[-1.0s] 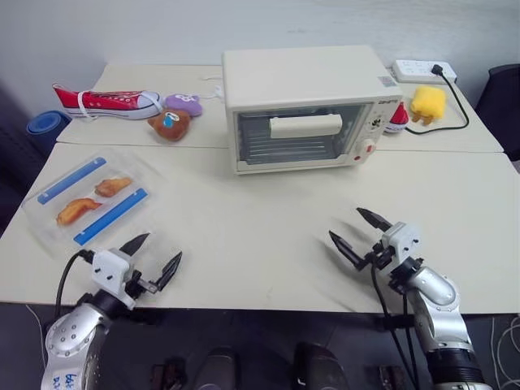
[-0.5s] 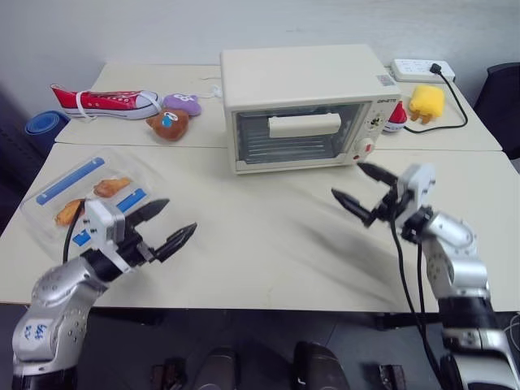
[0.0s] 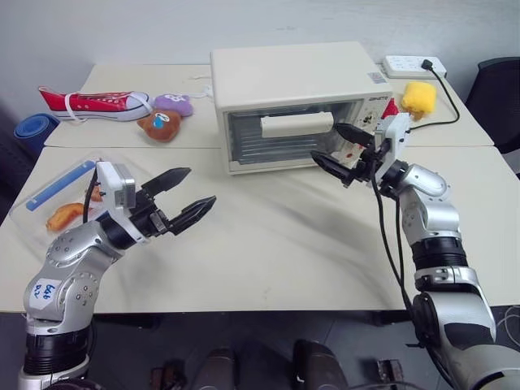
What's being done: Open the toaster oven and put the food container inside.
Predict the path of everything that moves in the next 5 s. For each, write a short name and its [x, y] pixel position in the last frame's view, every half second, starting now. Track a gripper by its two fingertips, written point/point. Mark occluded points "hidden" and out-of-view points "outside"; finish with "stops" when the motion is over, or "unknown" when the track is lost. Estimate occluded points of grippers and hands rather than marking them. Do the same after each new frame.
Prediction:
glass toaster oven door with white handle: [292, 134] [301, 154] [301, 157] [302, 184] [302, 190] [301, 195] [299, 197] [290, 195] [288, 195] [292, 195] [297, 194]
clear food container with blue clips and chicken pieces: [81, 205] [87, 202] [85, 203] [89, 202] [91, 200] [94, 199] [90, 200] [74, 208] [71, 217] [149, 200] [262, 175]
left gripper: [191, 169]/[216, 197] [196, 171]/[213, 187] [229, 134]/[232, 137] [249, 171]/[252, 174] [161, 190]/[164, 194] [73, 209]/[76, 214] [29, 212]/[32, 216] [46, 224]/[49, 228] [39, 236]/[42, 240] [107, 211]/[109, 218] [215, 175]/[218, 188]
right gripper: [334, 125]/[310, 152] [336, 163]/[313, 194] [335, 166]/[310, 197] [381, 207]/[358, 236] [352, 202]/[333, 237] [323, 198]/[307, 237] [312, 195]/[296, 239] [309, 189]/[293, 232] [310, 188]/[293, 231] [330, 191]/[309, 232] [358, 195]/[331, 233]

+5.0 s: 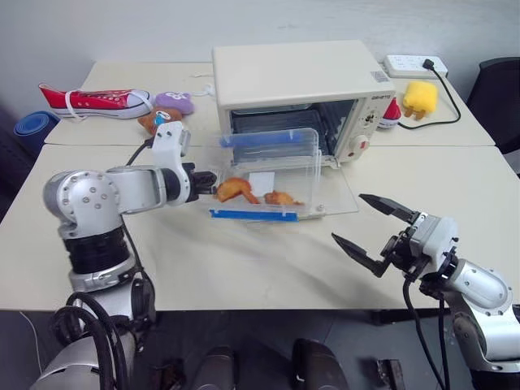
glass toaster oven door with white handle: [297, 194] [300, 195] [300, 195] [293, 195] [301, 195] [299, 195] [296, 195] [292, 194] [290, 194] [285, 135] [284, 130]
clear food container with blue clips and chicken pieces: [262, 175] [275, 181] [285, 189] [278, 190] [287, 189] [290, 157] [286, 146] [281, 135] stops
left gripper: [215, 175]/[218, 188] [230, 169]/[233, 178] [242, 160]/[245, 166] [213, 168]/[217, 175] [236, 228]/[240, 232] [260, 193]/[262, 196] [233, 193]/[240, 206] [206, 194]/[217, 216] [187, 188]/[197, 223] [171, 163]/[190, 188] [158, 201]/[176, 234]
right gripper: [358, 195]/[331, 233] [368, 192]/[337, 228] [378, 192]/[345, 226] [329, 249]/[323, 271] [320, 231]/[318, 234] [320, 188]/[318, 192] [345, 190]/[342, 192] [369, 191]/[366, 193] [344, 210]/[341, 213] [349, 141]/[345, 145] [344, 186]/[337, 208]

